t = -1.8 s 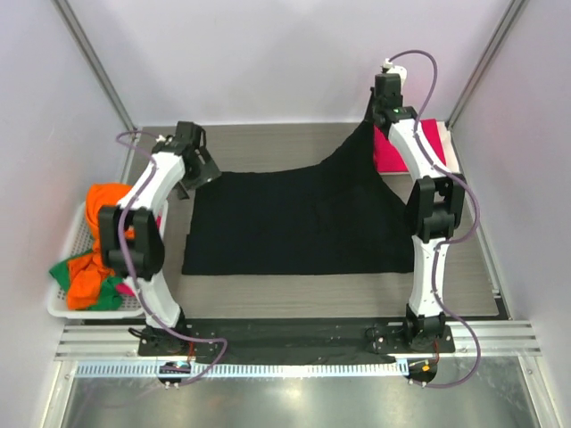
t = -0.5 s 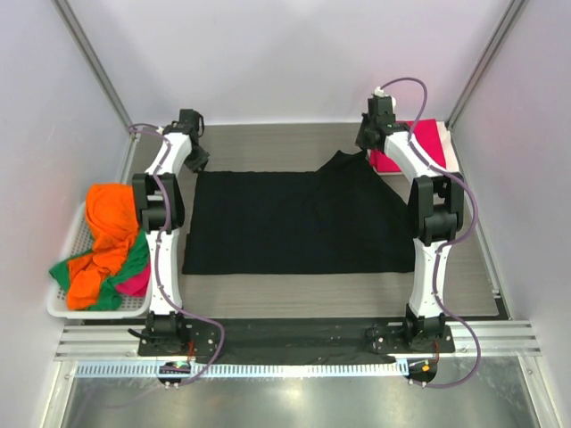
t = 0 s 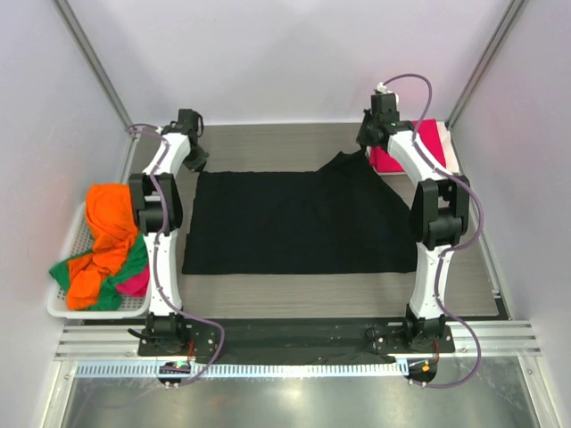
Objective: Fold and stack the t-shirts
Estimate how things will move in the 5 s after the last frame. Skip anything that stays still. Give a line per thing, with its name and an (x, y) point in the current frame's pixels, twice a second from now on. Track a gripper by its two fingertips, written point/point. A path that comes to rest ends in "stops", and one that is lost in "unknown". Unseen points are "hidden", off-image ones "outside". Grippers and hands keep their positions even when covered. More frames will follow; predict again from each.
black t-shirt: (303, 220) (303, 221) (302, 229) (302, 238) (302, 239) (302, 240) (298, 238) (277, 230) (270, 226) (303, 219) (304, 218)
robot's left gripper: (201, 170)/(201, 170) (191, 170)/(191, 170) (186, 195)/(186, 194) (176, 206)/(176, 206) (176, 222)/(176, 222) (169, 233)/(188, 212) (205, 217)/(226, 207) (209, 249)/(230, 241) (238, 276)/(258, 265) (301, 278)/(320, 265) (285, 253)/(311, 243)
robot's right gripper: (360, 139)/(361, 139) (370, 155)/(371, 155) (382, 188)/(382, 188) (390, 219)/(390, 220) (396, 234)/(396, 235) (389, 242)/(407, 263) (361, 229)/(380, 247) (319, 203)/(338, 218) (291, 150)/(308, 162) (292, 135)/(309, 146) (307, 126)/(326, 140)

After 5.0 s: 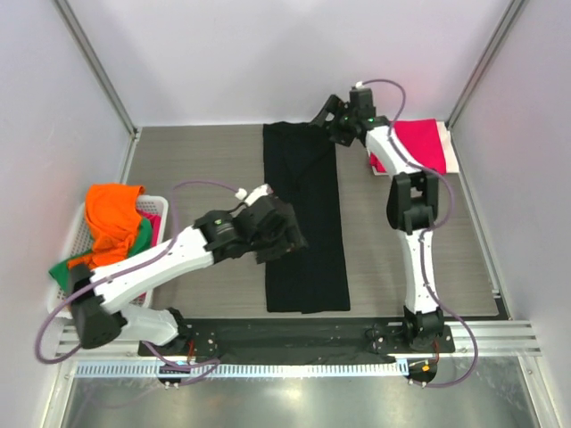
black t-shirt: (304, 218) (304, 218) (304, 218) (304, 218) (304, 215) (303, 202) (302, 185) (301, 181) stops
robot's left gripper: (281, 254)/(306, 243) (245, 298)/(268, 291) (259, 304)/(277, 297) (261, 305)/(273, 299) (269, 302)/(269, 302) (264, 260)/(264, 259) (264, 206)/(264, 206) (265, 181)/(265, 181) (264, 184)/(265, 183) (238, 175)/(256, 166) (248, 228)/(264, 220)
robot's right gripper: (309, 124)/(329, 137) (329, 243)/(357, 253) (350, 304)/(366, 309) (345, 301)/(353, 305) (347, 304)/(348, 304) (348, 247)/(349, 247) (348, 197)/(349, 198) (342, 181)/(343, 181) (336, 177)/(337, 177) (324, 157)/(346, 164) (330, 223)/(347, 228)

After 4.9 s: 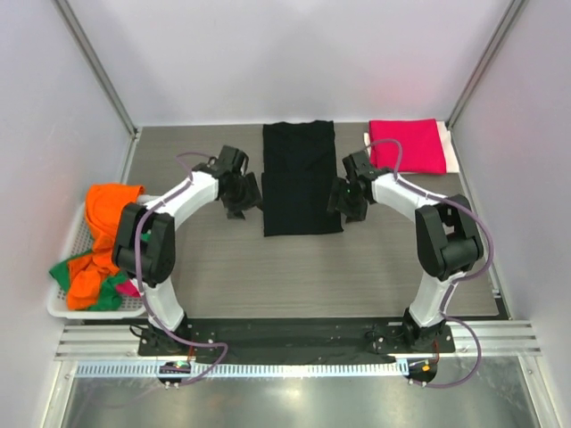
black t-shirt: (301, 179) (301, 179) (301, 179) (303, 195) (306, 218) (309, 226) (309, 222) (307, 210) stops
robot's left gripper: (246, 217)/(263, 209) (255, 237)/(269, 230) (266, 234)/(271, 231) (272, 235)/(272, 235) (274, 266)/(274, 266) (269, 235)/(269, 235) (264, 204)/(264, 204) (262, 188)/(263, 188) (247, 180)/(264, 170) (274, 206)/(290, 199) (282, 235)/(294, 229)
robot's right gripper: (327, 215)/(346, 220) (334, 230)/(339, 231) (336, 230)/(339, 231) (338, 234)/(341, 235) (357, 256)/(359, 257) (362, 227)/(365, 228) (349, 191)/(352, 192) (337, 176)/(340, 177) (331, 156)/(352, 166) (325, 195)/(338, 201) (335, 230)/(343, 233)

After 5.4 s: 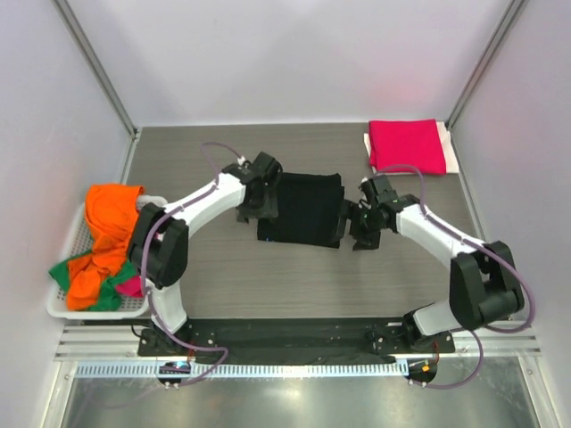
black t-shirt: (301, 210) (301, 210) (301, 210) (299, 210) (333, 189) (375, 159) (401, 136) (399, 136) (403, 135) (408, 137) (410, 143)
robot's left gripper: (251, 222)/(271, 220) (216, 229)/(240, 227) (202, 250)/(226, 248) stops
robot's right gripper: (331, 239)/(354, 247) (328, 191)/(351, 199) (332, 185)/(348, 192) (332, 190)/(333, 190) (354, 161)/(355, 161) (387, 119)/(388, 120) (411, 96)/(412, 96) (411, 94)/(413, 94) (419, 95)/(420, 96) (435, 97)/(437, 98) (432, 111)/(458, 119)

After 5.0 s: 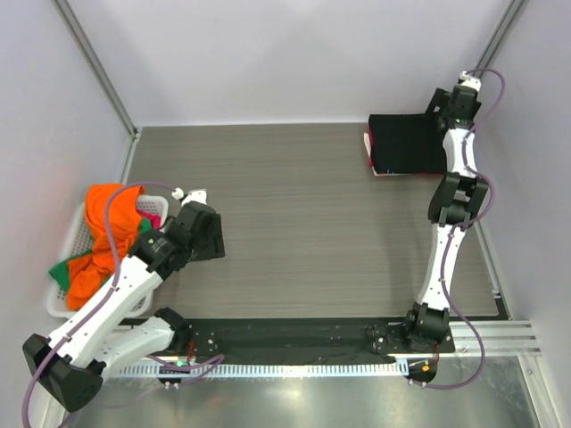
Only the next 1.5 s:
robot's left gripper: (202, 248)/(222, 246) (195, 247)/(224, 244) (187, 245)/(218, 239) (175, 244)/(206, 234)
robot's right gripper: (432, 111)/(458, 119) (471, 50)/(497, 73) (340, 165)/(365, 174) (347, 222)/(369, 232)

